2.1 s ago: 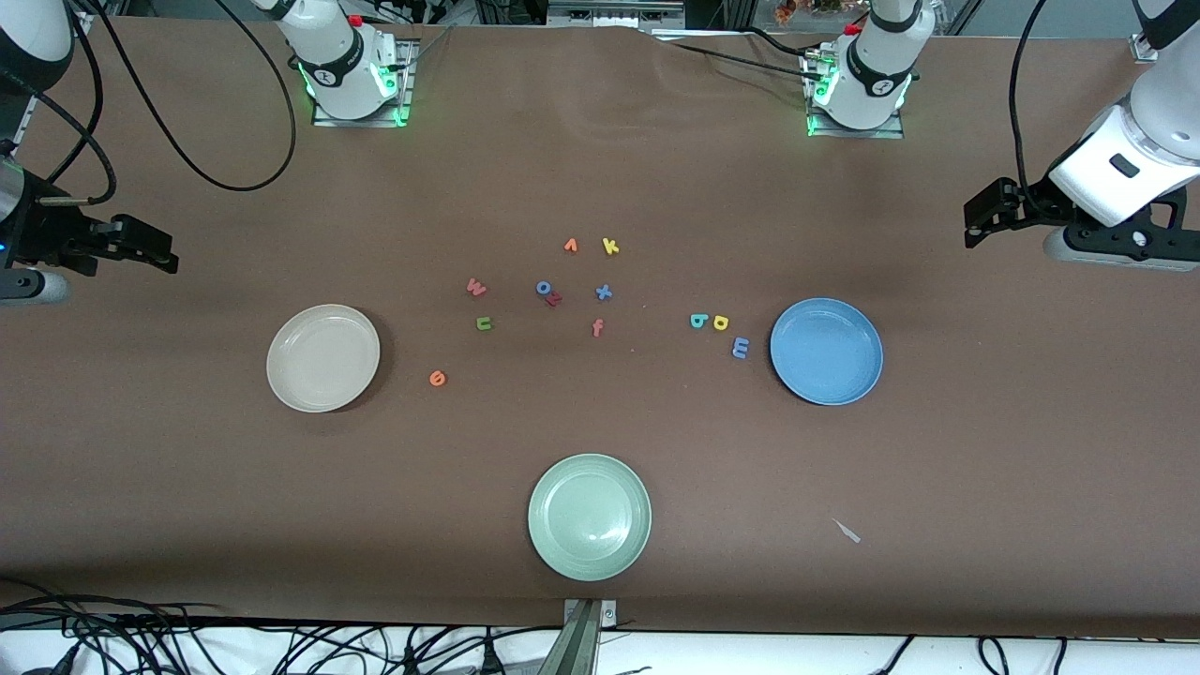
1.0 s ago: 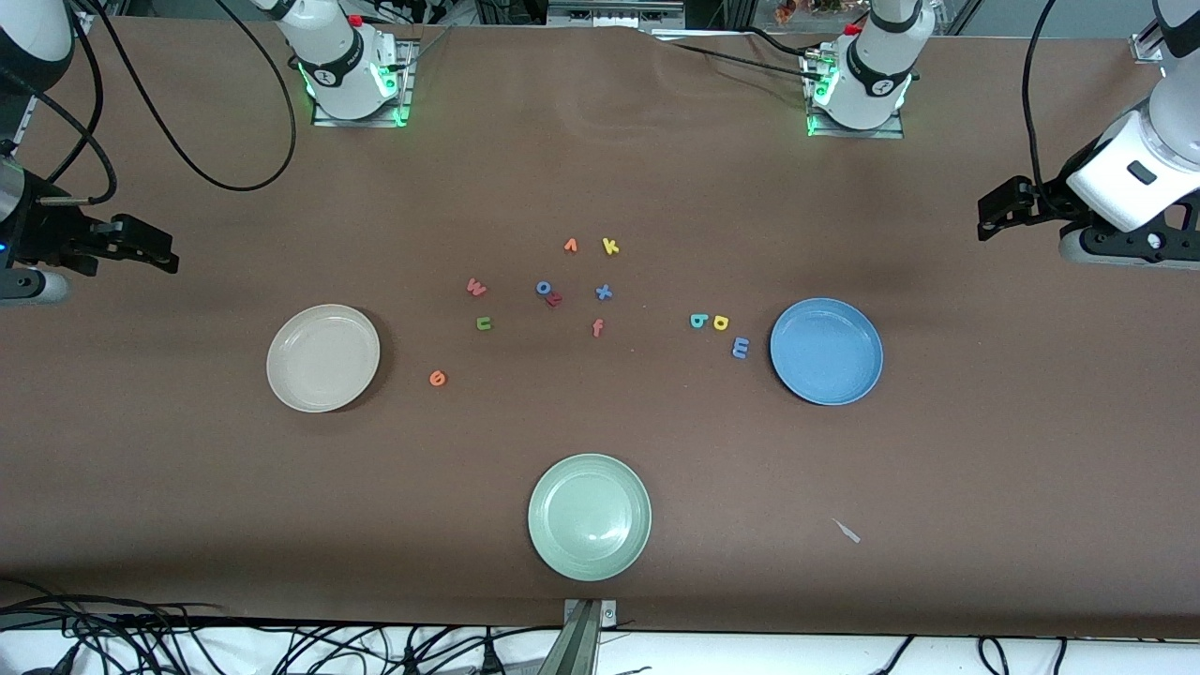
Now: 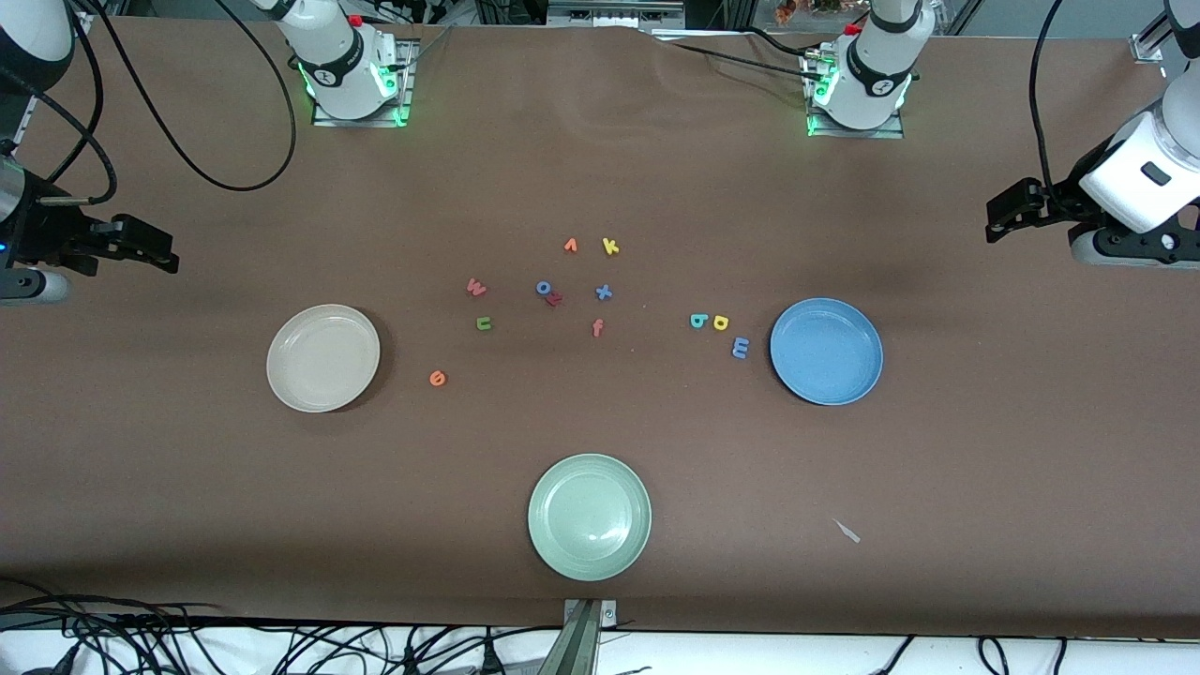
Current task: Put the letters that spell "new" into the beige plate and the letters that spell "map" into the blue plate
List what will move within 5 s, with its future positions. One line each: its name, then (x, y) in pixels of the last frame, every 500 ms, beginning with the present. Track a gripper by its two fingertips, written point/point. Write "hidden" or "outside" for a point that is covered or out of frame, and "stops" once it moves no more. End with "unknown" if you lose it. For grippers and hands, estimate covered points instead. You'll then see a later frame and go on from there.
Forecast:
robot's left gripper: (990, 234)/(1065, 237) (994, 239)/(1070, 242) (993, 241)/(1069, 244) (993, 241)/(1069, 244) (992, 241)/(1068, 244) (992, 241)/(1068, 244) (971, 243)/(1046, 248) (868, 281)/(931, 294) (757, 322)/(812, 332) (704, 334)/(748, 340) (713, 342)/(749, 348)
robot's right gripper: (100, 269)/(174, 266) (100, 269)/(174, 266) (100, 268)/(174, 265) (101, 268)/(174, 265) (101, 268)/(174, 265) (100, 267)/(174, 265) (100, 267)/(174, 265) (99, 268)/(172, 266) (109, 272)/(181, 269) (150, 280)/(221, 273) (250, 356)/(314, 346)

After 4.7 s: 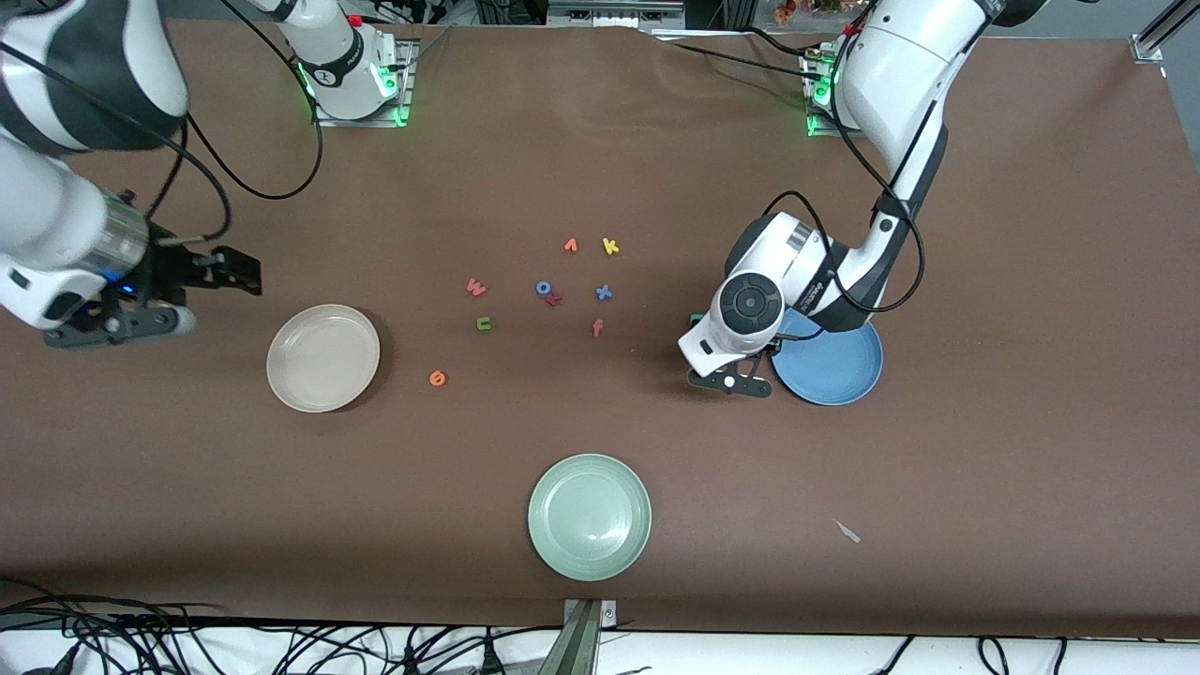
orange letter e: (437, 379) (437, 379) (437, 379) (437, 379) hidden hidden (434, 379) hidden (347, 349) stops
robot's left gripper: (710, 341)/(752, 347) (714, 340)/(750, 348) (719, 342)/(754, 350) (733, 349)/(747, 352) (779, 357)/(794, 362) (805, 344)/(835, 355) (719, 322)/(770, 324) (707, 346)/(747, 322) (712, 350)/(737, 318) (710, 334)/(733, 305) (711, 332)/(729, 308)
robot's right gripper: (188, 300)/(257, 290) (305, 391)/(364, 384) (373, 405)/(426, 404) (395, 399)/(445, 398) (410, 387)/(458, 386) (414, 382)/(457, 381) (426, 385)/(446, 384) (399, 379)/(414, 378) (328, 355)/(346, 351) (361, 344)/(399, 340) (436, 320)/(473, 322)

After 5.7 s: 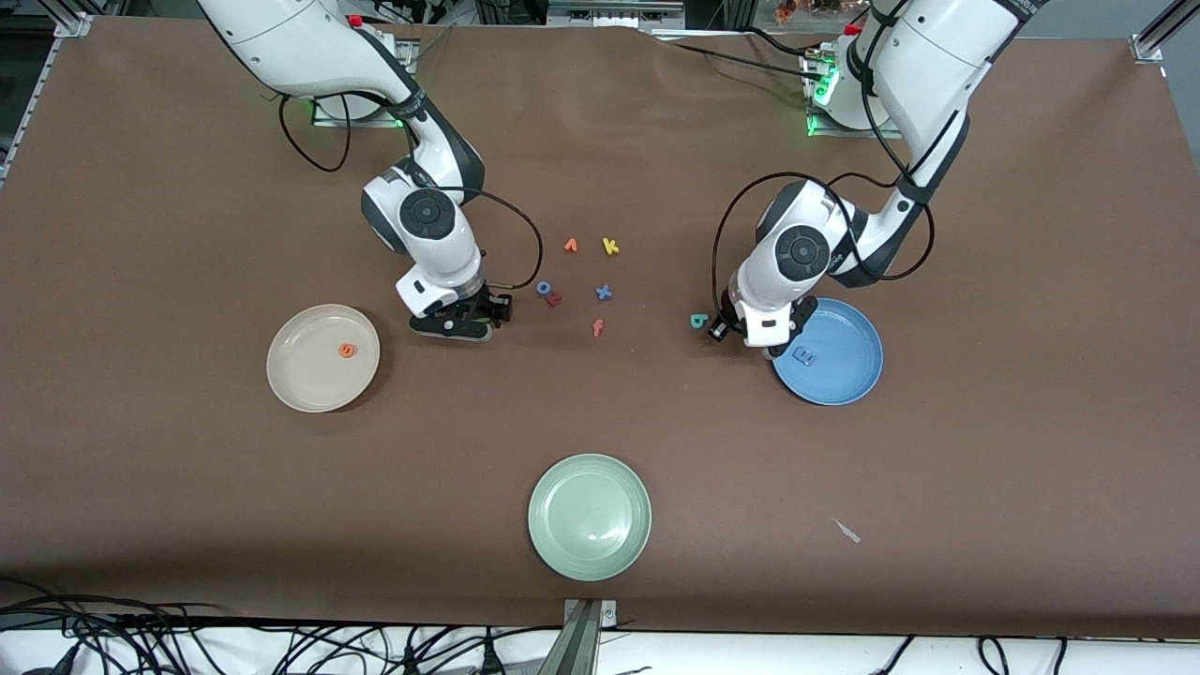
robot's left gripper: (714, 327)/(723, 316) (748, 315)/(760, 305) (818, 326)/(832, 318) (793, 334)/(826, 318) (723, 321)/(764, 295) (677, 321)/(702, 294) (694, 330)/(715, 305) (690, 328)/(709, 304) (691, 327)/(708, 307) stops
robot's right gripper: (462, 319)/(497, 323) (472, 322)/(492, 324) (462, 329)/(476, 330) (342, 341)/(358, 340) (297, 342)/(322, 338) (382, 319)/(418, 321) (454, 291)/(485, 300) (459, 279)/(492, 291) (463, 280)/(496, 291) (470, 283)/(493, 291) (473, 286)/(491, 291)

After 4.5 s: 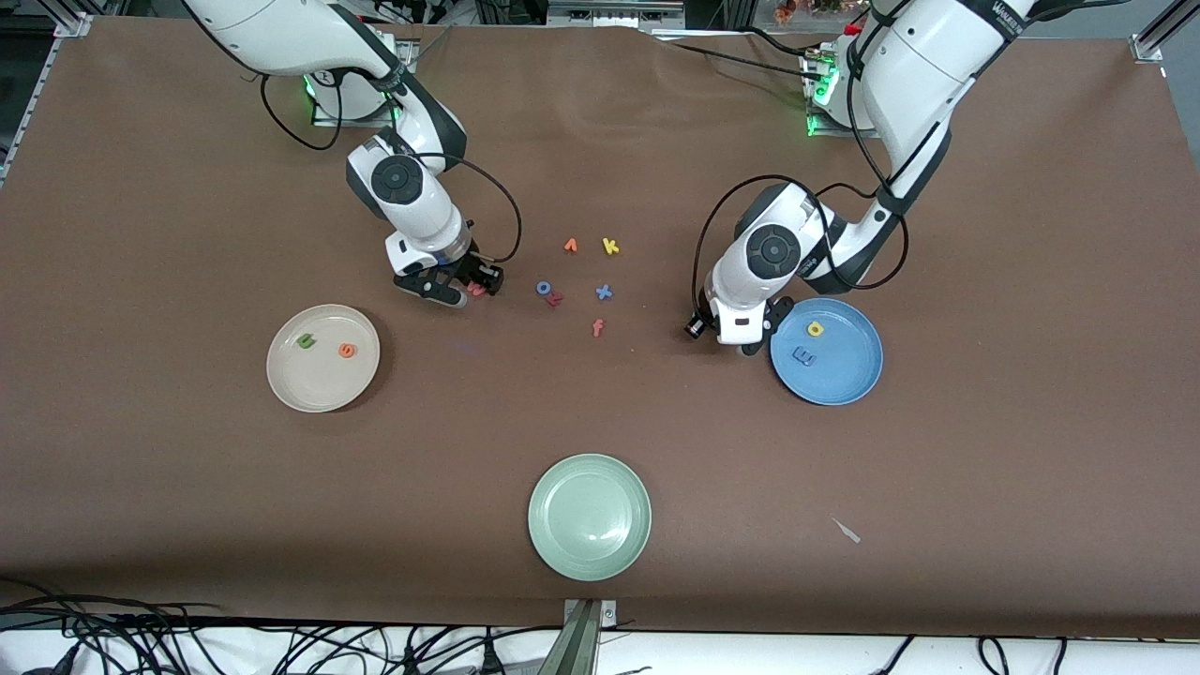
red letter w: (476, 287) (476, 290) (443, 305) (360, 330) (328, 343) stops
robot's left gripper: (693, 326)/(705, 312) (693, 326)/(705, 313) (715, 331)/(727, 317) (791, 340)/(807, 329) (833, 354)/(864, 341) (817, 350)/(872, 336) (854, 324)/(919, 328) (945, 262)/(1020, 281) (953, 246)/(1029, 261) (967, 233)/(1045, 247) (964, 234)/(1041, 248)
robot's right gripper: (469, 283)/(493, 291) (473, 286)/(491, 291) (443, 300)/(461, 305) (357, 327)/(377, 327) (302, 337)/(334, 335) (294, 335)/(338, 334) (254, 321)/(313, 320) (174, 293)/(244, 291) (150, 285)/(222, 283) (149, 280)/(222, 279) (131, 272)/(207, 271)

